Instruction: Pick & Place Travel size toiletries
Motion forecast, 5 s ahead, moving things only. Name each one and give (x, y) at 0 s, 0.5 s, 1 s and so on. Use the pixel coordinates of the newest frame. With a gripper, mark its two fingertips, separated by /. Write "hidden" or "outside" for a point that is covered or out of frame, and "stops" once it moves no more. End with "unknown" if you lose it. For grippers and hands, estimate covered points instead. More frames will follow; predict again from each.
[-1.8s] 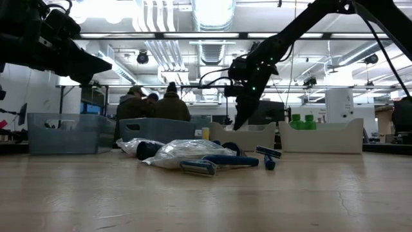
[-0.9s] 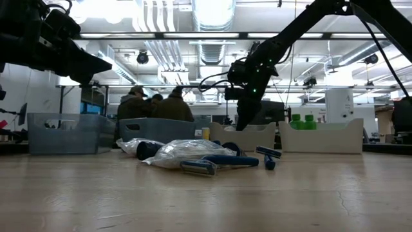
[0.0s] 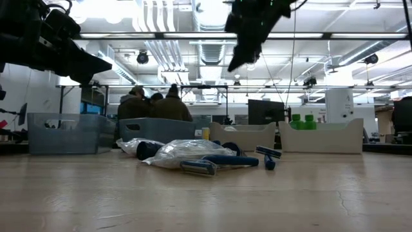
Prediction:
blue disposable razor: (269, 158) (269, 158) (269, 158) (269, 158) (269, 158) (269, 158) (269, 158) (269, 158) (273, 159) (291, 161) (305, 161)
robot's right gripper: (231, 67)/(229, 72) (228, 33)/(224, 40) (252, 25)/(248, 35) (264, 80)/(269, 89) (259, 116)/(277, 129) (261, 126)/(277, 135) (258, 123)/(274, 133) (252, 136)/(266, 143) (244, 146)/(254, 150) (274, 160)/(281, 163) (306, 114)/(313, 118)

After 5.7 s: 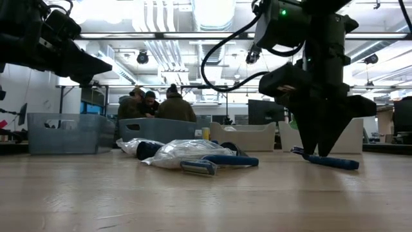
blue disposable razor: (324, 160) (325, 158) (303, 139) (246, 93) (212, 56) (191, 33) (189, 26) (187, 15) (186, 13) (185, 10) (182, 16)
robot's left gripper: (108, 73)/(108, 72) (108, 73)/(108, 72) (108, 73)/(108, 72) (108, 73)/(108, 72) (108, 73)/(108, 72) (114, 50)/(113, 49) (121, 20)/(121, 18) (173, 5)/outside (185, 2)/outside outside (181, 4)/(181, 2)
robot's right gripper: (310, 152)/(322, 155) (317, 166)/(321, 167) (292, 142)/(293, 142) (231, 85)/(231, 86) (190, 37)/(191, 38) (188, 32)/(188, 33) (185, 25)/(186, 26) (183, 10)/(183, 11) (183, 7)/(183, 8) (181, 2)/(182, 4) (182, 4)/(183, 7)

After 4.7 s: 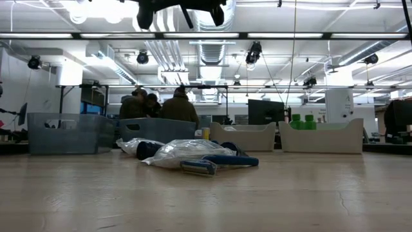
blue disposable razor: (185, 9) (180, 23) (164, 67) hidden hidden hidden hidden hidden hidden hidden hidden
robot's left gripper: outside (179, 12)/(179, 10) (162, 59)/(163, 58) (155, 100)/(157, 100) (158, 118)/(160, 118) (154, 126)/(156, 126) (156, 127)/(157, 128) (156, 127)/(160, 128) (160, 112)/(164, 112) (166, 86)/(170, 85) (174, 62)/(175, 56)
robot's right gripper: (181, 3)/(182, 4) (184, 7)/(186, 14) (188, 19)/(193, 31) (188, 20)/(194, 33) (190, 25)/(195, 36) (191, 27)/(195, 36) (191, 28)/(195, 36) (192, 29)/(194, 34) (196, 35)/(197, 37) (219, 39)/(220, 40) (245, 44)/(247, 48)

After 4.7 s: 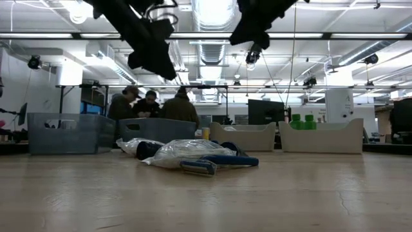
clear plastic packet with white contents: (189, 154) (189, 154) (189, 154) (189, 154) (191, 151) (193, 148) (198, 81) (196, 57) (193, 54) (190, 48) (191, 45)
robot's left gripper: (171, 75)/(174, 73) (172, 58)/(172, 51) (173, 75)/(165, 62) (186, 107)/(173, 100) (180, 145)/(167, 144) (178, 139)/(178, 139) (188, 64)/(188, 64) (188, 49)/(188, 49) (182, 47)/(182, 47) (180, 37)/(180, 37) (181, 37)/(179, 36)
robot's right gripper: (230, 41)/(231, 43) (255, 47)/(257, 53) (260, 47)/(264, 58) (255, 29)/(259, 44) (256, 32)/(260, 44) (256, 33)/(259, 43) (241, 19)/(244, 33) (202, 24)/(209, 50) (186, 28)/(192, 49) (189, 36)/(192, 45) (191, 40)/(191, 40)

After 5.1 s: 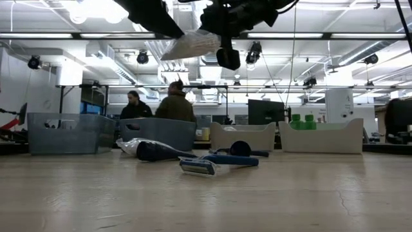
clear plastic packet with white contents: (191, 45) (210, 55) (229, 65) (241, 81) (251, 100) (261, 118) (261, 123) (258, 125) stops
robot's left gripper: (181, 36)/(180, 33) (165, 39)/(163, 32) (160, 51)/(163, 46) (167, 46)/(171, 36) (167, 41)/(169, 29) (169, 31)/(171, 19) stops
robot's right gripper: (191, 40)/(191, 40) (204, 47)/(204, 47) (226, 48)/(226, 48) (245, 67)/(245, 67) (255, 91)/(255, 91) (253, 111)/(253, 111) (254, 113)/(254, 113) (250, 126)/(250, 126) (242, 125)/(245, 127) (241, 117)/(251, 123) (241, 93)/(252, 102)

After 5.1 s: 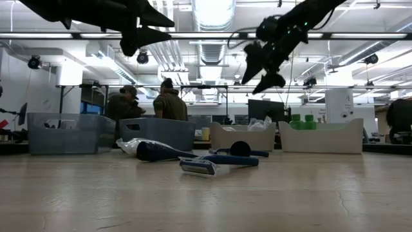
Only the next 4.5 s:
robot's left gripper: (169, 33)/(171, 21) (168, 36)/(171, 25) (166, 45)/(168, 34) (164, 50)/(165, 40) (161, 50)/(161, 40) (155, 60)/(153, 52) (149, 80)/(146, 75) (147, 105)/(143, 104) (143, 134)/(138, 137) (141, 143)/(139, 145)
robot's right gripper: (242, 86)/(252, 96) (250, 54)/(254, 65) (267, 24)/(264, 38) (263, 23)/(259, 38) (259, 22)/(249, 32) (232, 27)/(227, 36) (241, 28)/(237, 33) (300, 21)/(300, 21) (295, 29)/(288, 36) (287, 32)/(277, 43)

